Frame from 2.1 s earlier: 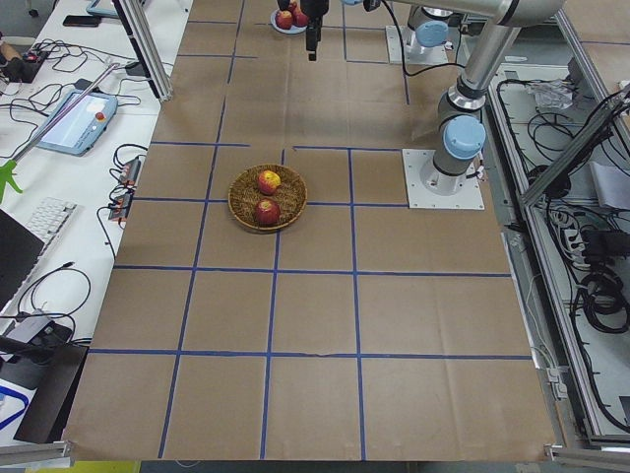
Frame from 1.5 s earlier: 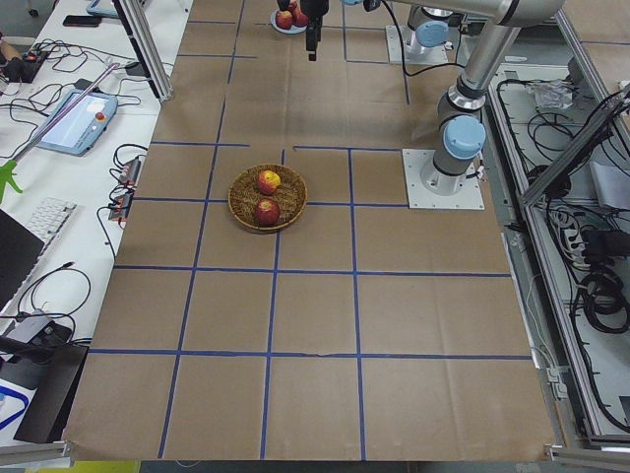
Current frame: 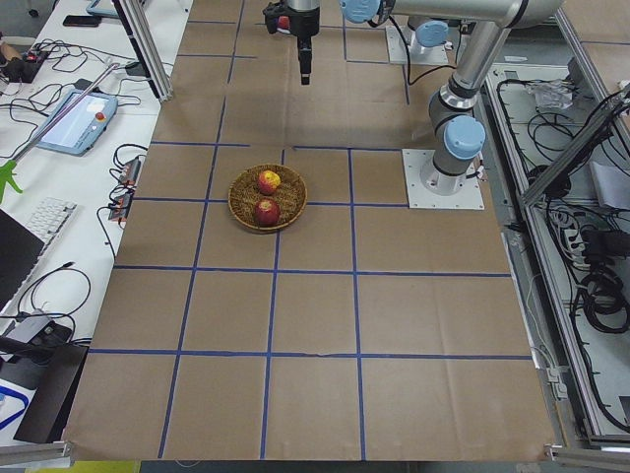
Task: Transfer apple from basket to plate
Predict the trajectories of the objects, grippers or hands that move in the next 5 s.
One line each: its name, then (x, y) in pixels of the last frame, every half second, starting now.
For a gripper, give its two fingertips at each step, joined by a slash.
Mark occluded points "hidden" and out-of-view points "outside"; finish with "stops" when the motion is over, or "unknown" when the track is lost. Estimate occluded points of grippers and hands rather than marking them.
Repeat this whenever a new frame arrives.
red and yellow apple: (269, 181) (269, 181) (269, 181) (269, 181) (269, 181) (269, 180) (268, 177) (268, 174) (269, 140) (273, 109) (282, 85)
robot's left gripper: (305, 85)/(304, 68) (296, 106)/(300, 90) (277, 138)/(286, 121) (265, 161)/(276, 144) (261, 180)/(272, 162) (259, 188)/(270, 169) (264, 191)/(273, 174) (262, 184)/(268, 174) (263, 156)/(267, 146) (269, 113)/(271, 105) (280, 93)/(281, 85)

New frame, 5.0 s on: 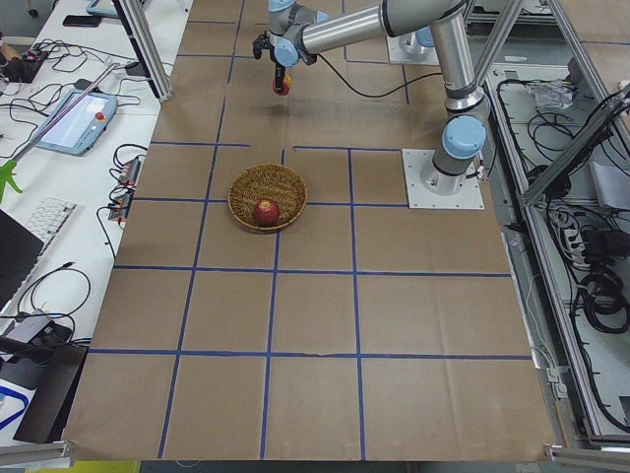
robot's left gripper: (280, 93)/(281, 85) (285, 95)/(287, 88) (285, 96)/(286, 87) (282, 92)/(284, 78) (279, 82)/(282, 67) (291, 73)/(296, 56) (308, 75)/(311, 56) (314, 73)/(317, 55) stops
robot's right gripper: outside outside outside outside outside outside outside (296, 15)/(298, 0) (284, 56)/(286, 41) (281, 80)/(283, 65) (284, 96)/(285, 81)

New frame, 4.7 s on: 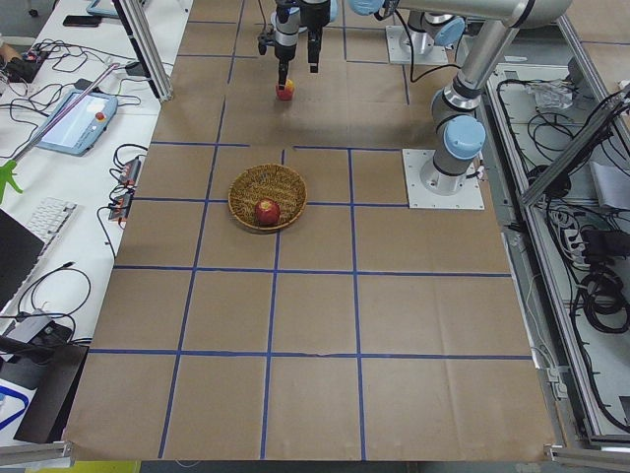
robot's right gripper: (283, 88)/(284, 73) (286, 100)/(287, 85) (285, 94)/(286, 84) (281, 59)/(283, 51) (285, 19)/(286, 11) outside outside (291, 4)/outside (293, 6)/(292, 0) (292, 4)/outside outside

